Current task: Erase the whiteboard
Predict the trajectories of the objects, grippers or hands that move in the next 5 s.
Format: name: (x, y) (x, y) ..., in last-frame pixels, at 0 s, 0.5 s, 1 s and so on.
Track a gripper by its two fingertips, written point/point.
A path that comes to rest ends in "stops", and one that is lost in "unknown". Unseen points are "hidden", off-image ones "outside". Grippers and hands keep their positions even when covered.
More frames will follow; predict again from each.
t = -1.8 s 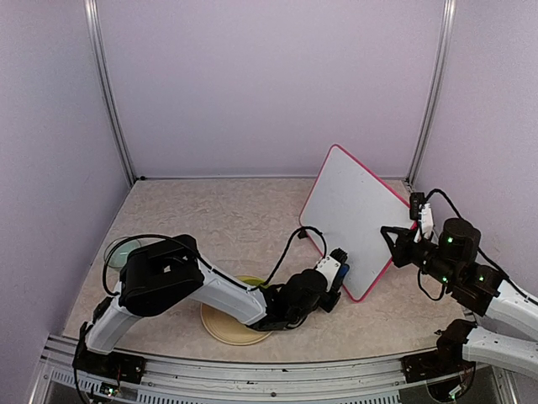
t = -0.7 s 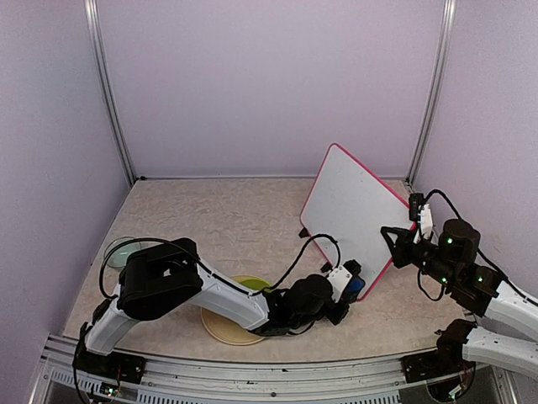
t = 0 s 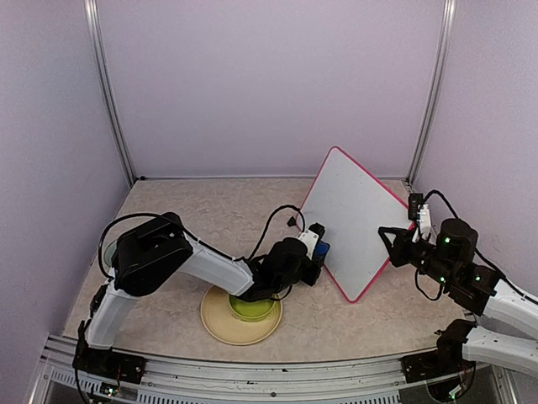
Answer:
blue eraser: (320, 254) (330, 247) (327, 250) (328, 261) (332, 273) (339, 281) (317, 257) (321, 258) (335, 273) (327, 258) (325, 254)
robot's left gripper: (317, 254)/(323, 257) (327, 246)/(333, 250) (324, 250)/(330, 254) (321, 264)/(327, 267) (330, 273)/(335, 277) (339, 283)/(344, 287) (305, 252)/(311, 255) (321, 259)/(326, 263) (334, 275)/(339, 279) (337, 278)/(342, 283) (317, 249)/(323, 252)

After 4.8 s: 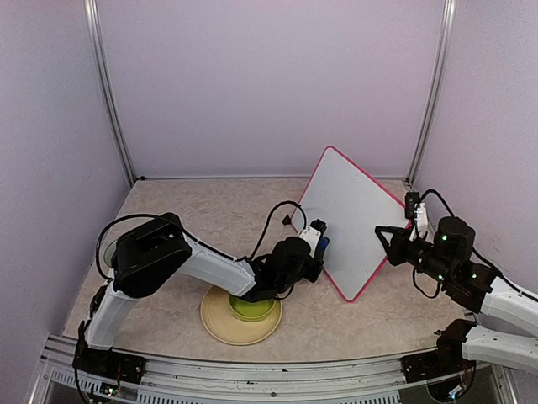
pink-framed whiteboard: (345, 221) (345, 219) (346, 219) (348, 218) (346, 220) (344, 222) (344, 222) (344, 222) (338, 216) (334, 210) (330, 206)
blue eraser: (321, 248) (333, 265) (334, 266) (334, 260) (341, 272) (327, 263) (299, 238) (273, 217) (268, 217) (262, 222) (258, 226)
robot's left gripper: (317, 249)/(323, 252) (328, 270)/(333, 274) (328, 263)/(333, 267) (328, 262)/(334, 265) (339, 272)/(345, 276) (307, 223)/(314, 225) (281, 220)/(288, 222) (272, 218)/(279, 219) (265, 217)/(273, 219) (259, 224)/(266, 225) (257, 226)/(264, 228)
robot's right gripper: (376, 229)/(379, 228) (376, 228)/(379, 228) (378, 228)/(381, 227) (378, 227)/(381, 227) (378, 227)/(381, 227) (375, 231)/(378, 230) (375, 231)/(378, 230) (376, 230)/(379, 229) (372, 225)/(375, 224) (364, 217)/(367, 217) (359, 210)/(362, 210)

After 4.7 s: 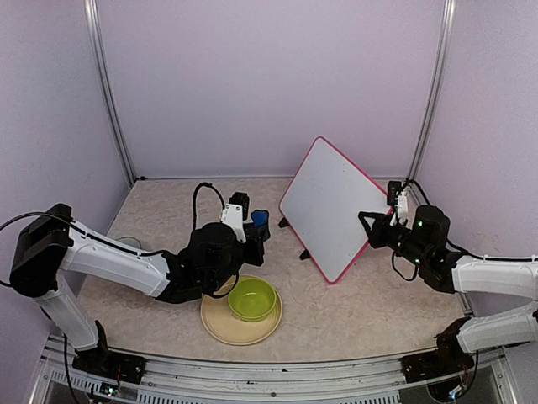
blue eraser: (260, 224) (257, 227) (256, 228) (256, 227) (256, 226) (255, 226) (253, 223) (237, 215) hidden hidden hidden
robot's left gripper: (258, 225)/(265, 226) (255, 229)/(262, 230) (254, 230)/(261, 231) (254, 229)/(261, 230) (254, 228)/(261, 229) (253, 228)/(260, 229) (251, 225)/(258, 226) (240, 219)/(246, 219) (211, 228)/(218, 226) (214, 238)/(220, 237) (213, 236)/(223, 234)
robot's right gripper: (361, 213)/(364, 213) (357, 208)/(361, 208) (358, 204)/(369, 204) (371, 195)/(392, 199) (376, 210)/(401, 215) (353, 231)/(378, 233) (314, 246)/(342, 240) (303, 234)/(330, 221) (307, 237)/(333, 224) (315, 238)/(341, 225) (316, 236)/(342, 224)

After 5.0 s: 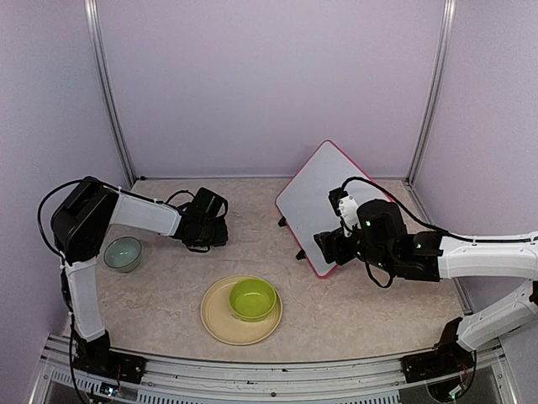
pink-framed whiteboard: (330, 206) (330, 206) (330, 206) (330, 206) (330, 206) (330, 206) (330, 206) (330, 205) (329, 202) (316, 194) (307, 191)
robot's left gripper: (213, 236)/(223, 234) (209, 236)/(224, 233) (203, 235)/(220, 229) (243, 220)/(270, 228) (275, 238)/(293, 256) (282, 239)/(299, 258) (290, 243)/(303, 259) (296, 249)/(303, 258) (298, 250)/(302, 253) (304, 251)/(309, 252) (308, 249)/(312, 249)
robot's right gripper: (316, 236)/(342, 224) (315, 236)/(341, 224) (317, 235)/(343, 224) (337, 215)/(363, 204) (355, 208)/(381, 196) (357, 207)/(384, 195) (359, 205)/(387, 194) (360, 206)/(388, 194) (362, 206)/(390, 195) (370, 205)/(398, 195) (374, 203)/(402, 195)

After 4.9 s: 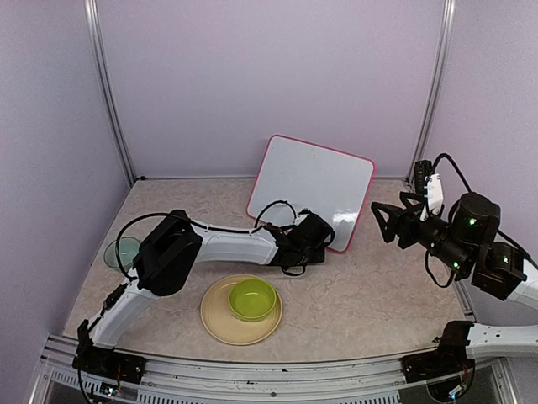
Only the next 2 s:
pink-framed whiteboard: (310, 192) (284, 187) (279, 188) stops
robot's left gripper: (309, 249)/(313, 249) (300, 245)/(304, 243) (298, 245)/(314, 237) (279, 242)/(313, 234) (159, 218)/(191, 206)
robot's right gripper: (374, 204)/(401, 195) (376, 206)/(403, 198) (376, 208)/(403, 200) (369, 216)/(400, 207) (385, 211)/(420, 205)

